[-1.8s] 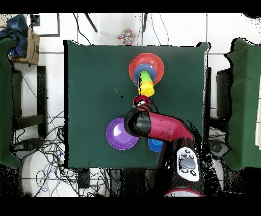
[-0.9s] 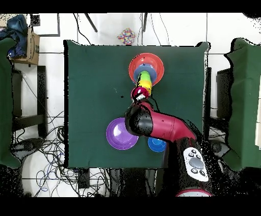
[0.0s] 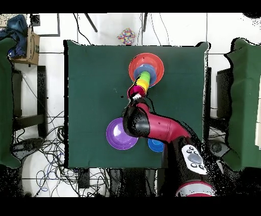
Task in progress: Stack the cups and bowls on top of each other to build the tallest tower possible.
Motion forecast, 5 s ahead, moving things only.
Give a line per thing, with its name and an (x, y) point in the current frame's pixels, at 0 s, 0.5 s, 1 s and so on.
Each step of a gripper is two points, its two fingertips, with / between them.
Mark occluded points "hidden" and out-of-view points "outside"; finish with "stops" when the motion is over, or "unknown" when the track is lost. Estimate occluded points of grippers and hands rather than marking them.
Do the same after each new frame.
pink cup: (137, 92) (133, 93) (133, 93) (133, 96) (140, 98) (143, 98) (146, 93) (149, 91) (141, 89) (136, 87) (130, 88)
yellow cup: (141, 87) (140, 88) (141, 88) (140, 88) (140, 88) (142, 88) (146, 87) (149, 85) (144, 83) (142, 84) (145, 89)
orange cup: (142, 84) (142, 84) (142, 84) (142, 84) (142, 84) (143, 84) (146, 84) (148, 82) (144, 81) (143, 81) (145, 85)
gripper: (142, 94)/(142, 94) (138, 96)/(138, 96) (141, 95)/(141, 95) (138, 99)/(138, 99) (146, 102)/(146, 102) (149, 102)/(149, 102) (151, 96)/(151, 96) (154, 93)/(154, 93) (146, 90)/(146, 90) (141, 89)/(141, 89) (136, 90)/(136, 90)

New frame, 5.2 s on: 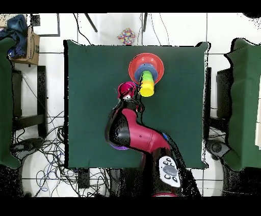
gripper: (134, 89)/(136, 93) (137, 93)/(141, 100) (143, 90)/(147, 97) (126, 104)/(130, 112) (115, 115)/(119, 123) (113, 109)/(118, 117) (112, 107)/(117, 114) (112, 106)/(117, 113) (120, 103)/(125, 110) (121, 106)/(126, 112) (119, 108)/(124, 114)

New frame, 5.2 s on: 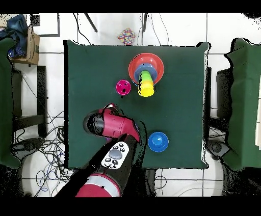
gripper: (119, 107)/(124, 114) (119, 105)/(123, 112) (118, 102)/(122, 109) (117, 100)/(122, 106) (119, 101)/(123, 107) (122, 101)/(126, 107) (123, 103)/(127, 110) (123, 102)/(127, 108) (123, 99)/(127, 105) (120, 96)/(124, 102) (120, 84)/(124, 91)

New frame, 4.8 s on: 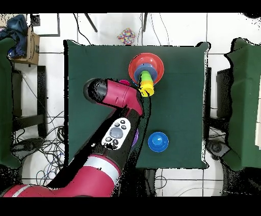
pink cup: (124, 87) hidden hidden (124, 87) (124, 87) (124, 87) (122, 86) (121, 86) (120, 82) stops
gripper: (119, 86)/(123, 93) (123, 80)/(127, 88) (124, 83)/(128, 90) (126, 87)/(130, 93) (127, 89)/(131, 95) (128, 92)/(128, 92) (127, 92)/(127, 92) (127, 91)/(127, 91) (126, 88)/(126, 88) (126, 85)/(126, 85) (127, 90)/(127, 90)

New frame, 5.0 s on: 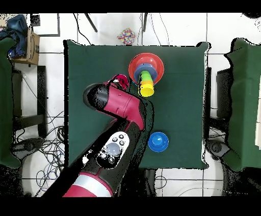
pink cup: (120, 82) (123, 91) (124, 99) (127, 102) (130, 104) (136, 103) (135, 101) (130, 99) (129, 98) (130, 99) (130, 101)
gripper: (127, 90)/(127, 90) (129, 98)/(129, 98) (129, 106)/(129, 106) (132, 108)/(132, 108) (136, 108)/(136, 108) (141, 106)/(141, 106) (138, 103)/(138, 103) (133, 102)/(133, 102) (132, 100)/(132, 100) (134, 102)/(134, 102) (134, 104)/(134, 104)

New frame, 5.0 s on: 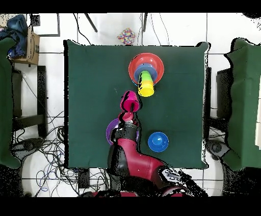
pink cup: (130, 101) (130, 104) (134, 109) (141, 113) (148, 116) (151, 118) (150, 117) (149, 114) (149, 111) (150, 107) (147, 104)
gripper: (134, 104)/(134, 104) (134, 106)/(134, 106) (137, 112)/(137, 112) (145, 116)/(145, 116) (151, 119)/(151, 119) (155, 121)/(155, 121) (153, 120)/(153, 120) (152, 116)/(152, 116) (152, 112)/(152, 112) (152, 109)/(152, 109) (149, 106)/(149, 106)

